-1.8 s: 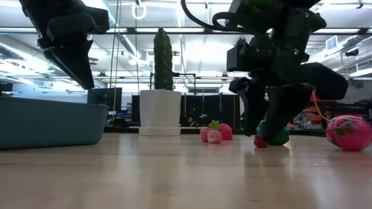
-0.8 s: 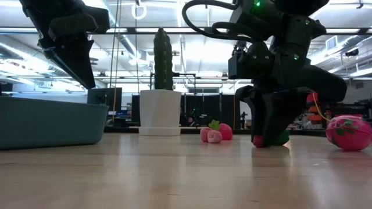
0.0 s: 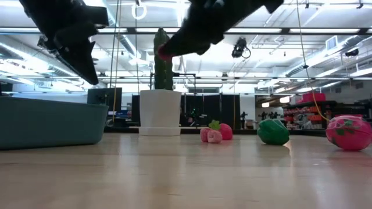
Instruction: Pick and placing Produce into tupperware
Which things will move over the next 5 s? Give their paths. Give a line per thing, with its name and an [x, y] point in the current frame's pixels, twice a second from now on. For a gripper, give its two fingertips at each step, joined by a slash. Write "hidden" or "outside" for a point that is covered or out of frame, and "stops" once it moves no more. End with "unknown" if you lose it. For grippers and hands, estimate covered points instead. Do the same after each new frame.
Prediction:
small dark red berry: [164, 53] [141, 61] [117, 69] [94, 77] hidden hidden hidden hidden hidden hidden hidden
small pink fruit: [214, 136] [214, 136] [214, 136] [214, 136] [214, 136] [214, 136] [214, 136] [214, 136] [221, 137] [226, 137] [225, 137]
robot's left gripper: [94, 82]/[97, 83] [84, 81]/[88, 85] [66, 70]/[70, 77] [66, 56]/[70, 58] [83, 41]/[84, 40] stops
robot's right gripper: [162, 53]/[161, 56] [97, 75]/[100, 77] [89, 75]/[93, 76] [90, 75]/[93, 76] [82, 87]/[85, 88] [87, 97]/[93, 99] [88, 81]/[96, 85] [181, 101]/[183, 102] [208, 138]/[215, 134] [212, 142]/[219, 137] [220, 138]/[226, 133]

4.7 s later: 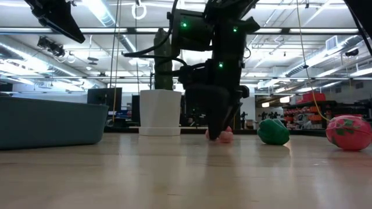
small pink fruit: [226, 137] [225, 137] [225, 137] [196, 126] [127, 92] [87, 83] hidden hidden hidden hidden hidden
robot's left gripper: [83, 41]/[85, 40] [83, 41]/[85, 40] [83, 41]/[85, 40] [83, 41]/[85, 40] [83, 41]/[85, 40] [83, 41]/[85, 39] [84, 43]/[86, 42] [88, 45]/[90, 44] [131, 43]/[135, 40] [183, 83]/[187, 79] [197, 123]/[202, 122]
robot's right gripper: [214, 139]/[221, 134] [221, 138]/[227, 134] [228, 142]/[231, 140] [180, 127]/[183, 126] [104, 73]/[109, 77] [81, 77]/[87, 82] [60, 95]/[68, 98] [105, 78]/[112, 83] [226, 35]/[225, 36] [275, 29]/[278, 31] [284, 63]/[286, 64]

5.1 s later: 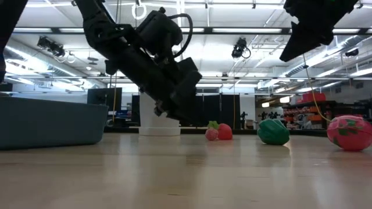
small pink fruit: [212, 134] [212, 134] [212, 134] [212, 134] [211, 134] [211, 134] [210, 134] [208, 134] [205, 129] [198, 108] [140, 100]
robot's left gripper: [201, 124]/[205, 123] [199, 124]/[204, 124] [197, 123]/[206, 121] [201, 123]/[212, 120] [201, 126]/[212, 124] [200, 136]/[210, 135] [202, 132]/[212, 130] [202, 132]/[211, 130] [206, 131]/[209, 131] [199, 106]/[202, 105] [142, 96]/[143, 95]

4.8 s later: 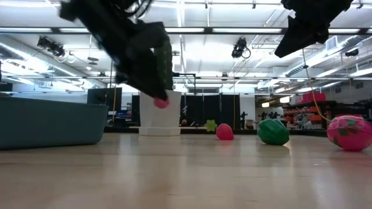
small pink fruit: [161, 102] [108, 98] hidden hidden hidden hidden hidden hidden hidden hidden hidden
blue-grey plastic tub: [51, 122] [49, 122] [48, 122] [48, 122] [48, 122] [48, 122] [58, 123] [103, 124] [110, 124] [118, 124] [122, 124]
robot's left gripper: [165, 99]/[167, 98] [103, 96]/[105, 95] [85, 98]/[86, 98] [79, 104]/[83, 103] [87, 104]/[91, 104] [84, 108]/[84, 108] [97, 126]/[97, 126] [148, 114]/[148, 114] [170, 105]/[170, 105] [182, 83]/[184, 82] [152, 40]/[153, 39]
robot's right gripper: [275, 55]/[278, 57] [275, 55]/[278, 57] [275, 55]/[278, 57] [275, 55]/[278, 57] [275, 55]/[278, 56] [275, 55]/[278, 56] [275, 54]/[278, 56] [275, 54]/[278, 56] [275, 54]/[278, 56] [249, 37]/[247, 40] [237, 45]/[235, 48]

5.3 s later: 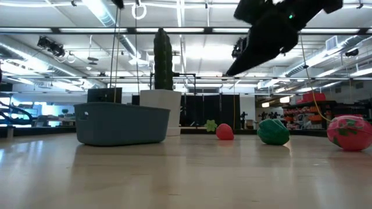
red radish with green leaf: [222, 131] [222, 131] [229, 131] [236, 131] [243, 131] [251, 131] stops
robot's left gripper: [124, 12]/[124, 11] [94, 23]/[94, 23] [108, 42]/[108, 41] [112, 46]/[111, 43] stops
robot's right gripper: [229, 75]/[227, 75] [220, 95]/[220, 92] [214, 114]/[214, 111] [211, 131]/[212, 126] [213, 140]/[213, 135] [214, 127]/[215, 123] [226, 111]/[231, 109] [234, 122]/[239, 119] [238, 123]/[243, 121] stops

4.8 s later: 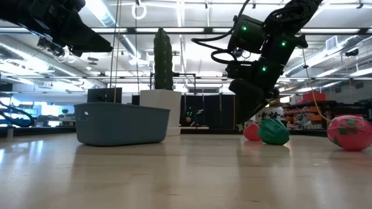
red radish with green leaf: [251, 131] [251, 131] [259, 131] [248, 124] [201, 91] [169, 74] [134, 97] hidden hidden hidden hidden
robot's left gripper: [112, 48]/[110, 44] [111, 49]/[110, 45] [111, 51]/[109, 47] [111, 51]/[109, 47] [111, 51]/[109, 47] [112, 50]/[111, 47] [114, 51]/[113, 48] [113, 51]/[113, 49] [113, 51]/[113, 49] [111, 56]/[111, 53] [110, 59]/[110, 56]
robot's right gripper: [237, 124]/[243, 122] [239, 130]/[245, 127] [242, 130]/[243, 130] [235, 126]/[235, 126] [179, 70]/[179, 70] [152, 59]/[152, 59] [114, 77]/[114, 77] [118, 101]/[118, 102] [121, 101]/[126, 102] [188, 60]/[191, 64] [263, 80]/[264, 80]

